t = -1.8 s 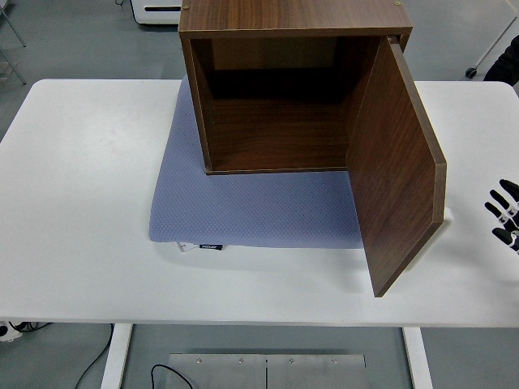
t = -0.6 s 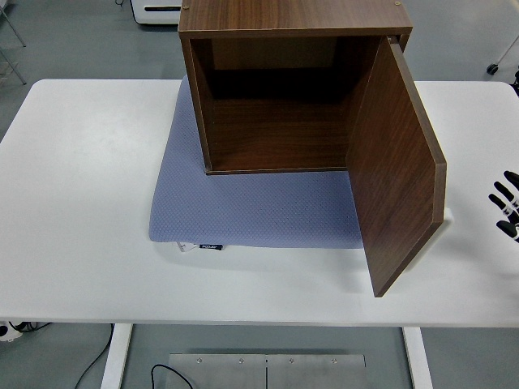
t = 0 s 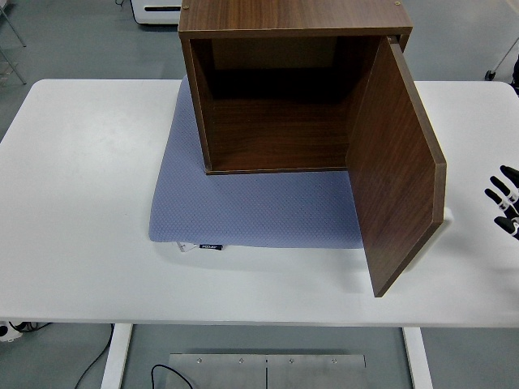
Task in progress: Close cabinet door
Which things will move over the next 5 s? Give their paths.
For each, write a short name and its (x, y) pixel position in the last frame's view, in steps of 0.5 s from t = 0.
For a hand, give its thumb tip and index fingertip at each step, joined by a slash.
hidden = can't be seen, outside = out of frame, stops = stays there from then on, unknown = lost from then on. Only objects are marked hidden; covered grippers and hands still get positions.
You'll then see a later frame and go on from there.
brown wooden cabinet door: (395, 168) (395, 168) (395, 168) (395, 168) (395, 168) (395, 168) (395, 168) (387, 167) (373, 166) (357, 163) (342, 158)
black and white robot hand: (495, 219)/(486, 190) (489, 228)/(474, 195) (482, 236)/(462, 201) (467, 244)/(448, 205) (454, 251)/(439, 208) (440, 258)/(428, 213) (426, 262)/(416, 216) (410, 259)/(399, 217) (393, 260)/(376, 217) (376, 263)/(350, 215) (359, 263)/(331, 210)

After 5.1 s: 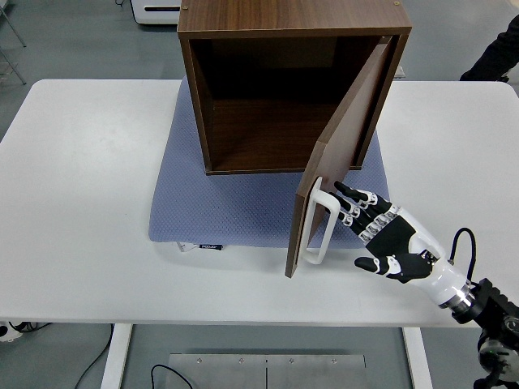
brown wooden cabinet door: (339, 156) (329, 152) (321, 146) (314, 140) (309, 135) (305, 130) (302, 125) (298, 118) (296, 111) (295, 105) (294, 101)
black and white robot hand: (356, 262)/(328, 209) (342, 255)/(317, 202) (319, 261)/(297, 206) (296, 257)/(280, 200) (285, 247)/(271, 190) (270, 237)/(259, 180) (253, 222)/(248, 165) (241, 201)/(240, 150) (240, 183)/(241, 140) (247, 170)/(249, 131) (258, 153)/(259, 124)

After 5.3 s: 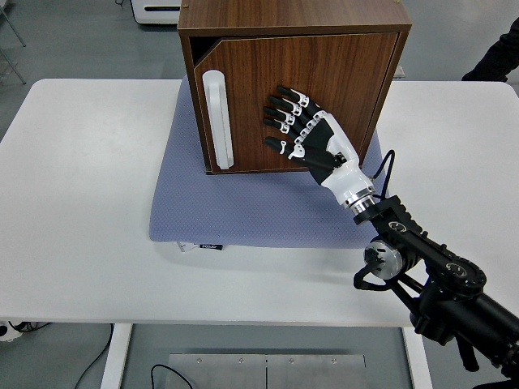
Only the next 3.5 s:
black and white robot hand: (266, 140)/(264, 121) (263, 138)/(261, 121) (258, 144)/(256, 118) (272, 160)/(268, 126) (299, 177)/(294, 140) (353, 191)/(349, 158) (405, 206)/(402, 178) (446, 229)/(439, 201)

